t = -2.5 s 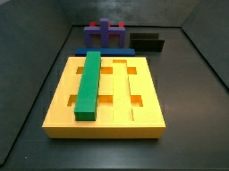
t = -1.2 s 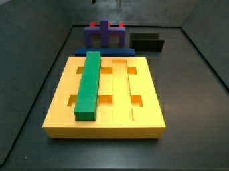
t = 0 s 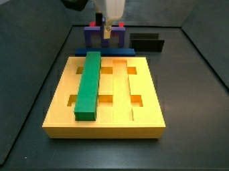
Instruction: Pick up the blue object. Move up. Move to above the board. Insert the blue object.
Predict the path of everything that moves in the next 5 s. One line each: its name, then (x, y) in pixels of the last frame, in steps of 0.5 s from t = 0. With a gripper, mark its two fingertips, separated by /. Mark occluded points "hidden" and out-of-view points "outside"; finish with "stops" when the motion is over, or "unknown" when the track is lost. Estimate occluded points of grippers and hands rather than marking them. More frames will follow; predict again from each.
blue rectangular bar: (105, 54) (105, 54) (105, 54) (105, 54) (105, 54) (105, 55) (105, 56) (107, 52) (105, 26) hidden hidden
robot gripper: (99, 25)/(107, 39) (104, 36)/(106, 49) (106, 46)/(104, 58) (106, 50)/(103, 62) (105, 52)/(103, 61) (106, 54)/(104, 60) (105, 55)/(103, 61) (107, 52)/(105, 57) (106, 26)/(102, 31) outside outside

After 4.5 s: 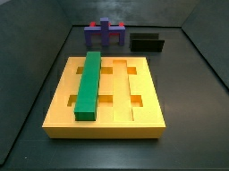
blue rectangular bar: hidden hidden hidden hidden hidden hidden (126, 17) (129, 36) (127, 65) (124, 77) (124, 81)
robot gripper: outside outside outside outside outside outside (111, 14)/(138, 13) (115, 34)/(140, 35) (115, 62)/(137, 63) (113, 74)/(134, 74) (112, 77)/(133, 77)

